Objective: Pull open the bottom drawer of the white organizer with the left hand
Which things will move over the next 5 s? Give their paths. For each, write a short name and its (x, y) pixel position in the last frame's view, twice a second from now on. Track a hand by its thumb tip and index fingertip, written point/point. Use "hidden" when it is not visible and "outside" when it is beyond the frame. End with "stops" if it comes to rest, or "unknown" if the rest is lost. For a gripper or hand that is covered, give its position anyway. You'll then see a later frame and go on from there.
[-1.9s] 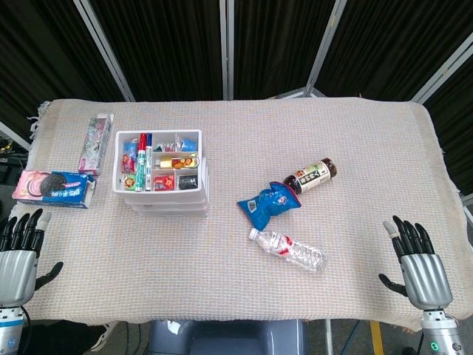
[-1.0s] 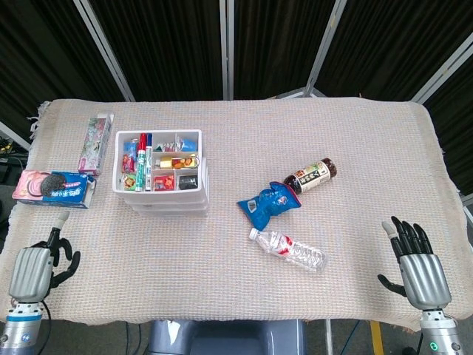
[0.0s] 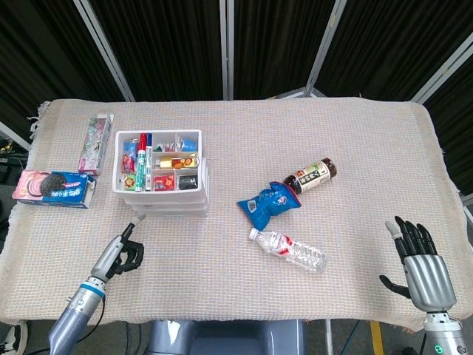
clear plastic drawer: (169, 190) (169, 190) (169, 190) (169, 190) (169, 190) (170, 194) (169, 202) (169, 204) (169, 204) (169, 204) (169, 214)
left robot hand: (140, 246)/(143, 216) (156, 240)/(157, 212) (166, 237)/(170, 209) (173, 237)/(177, 209) (177, 236)/(180, 208) (178, 237)/(182, 212) (172, 246)/(179, 223) (156, 254)/(167, 235) (134, 245)/(146, 223) (131, 238)/(142, 215) (134, 242)/(144, 230)

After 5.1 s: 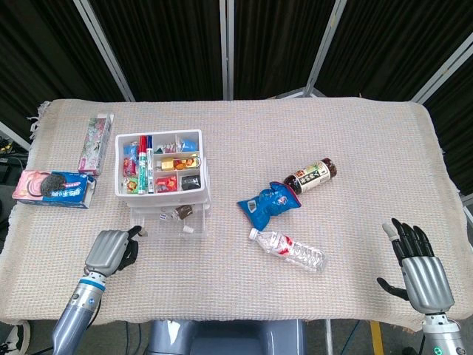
clear plastic drawer: (169, 217) (168, 227) (166, 232) stops
small white die: (163, 217) (162, 230) (160, 234) (160, 234) (160, 234) (160, 234) (160, 234) (160, 234) hidden hidden (156, 236)
left robot hand: (135, 243)/(145, 234) (131, 256)/(142, 249) (126, 260)/(140, 251) (127, 255)/(133, 229) (134, 243)/(139, 221) (144, 240)/(150, 225) (150, 241)/(158, 226) (154, 241)/(162, 227) (157, 240)/(164, 229) (159, 240)/(165, 230) (153, 241)/(159, 231)

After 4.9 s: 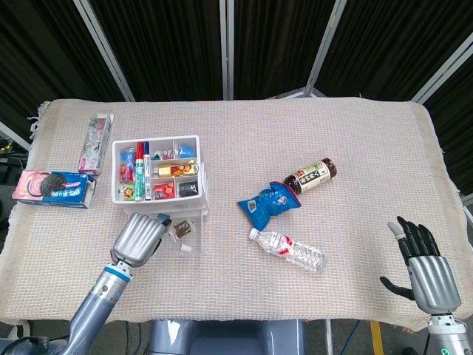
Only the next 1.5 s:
small white die: (164, 235) (125, 238) (112, 238) (114, 239)
left robot hand: (160, 240)/(166, 231) (123, 244)/(128, 233) (111, 244)/(114, 233) (107, 247)/(110, 226)

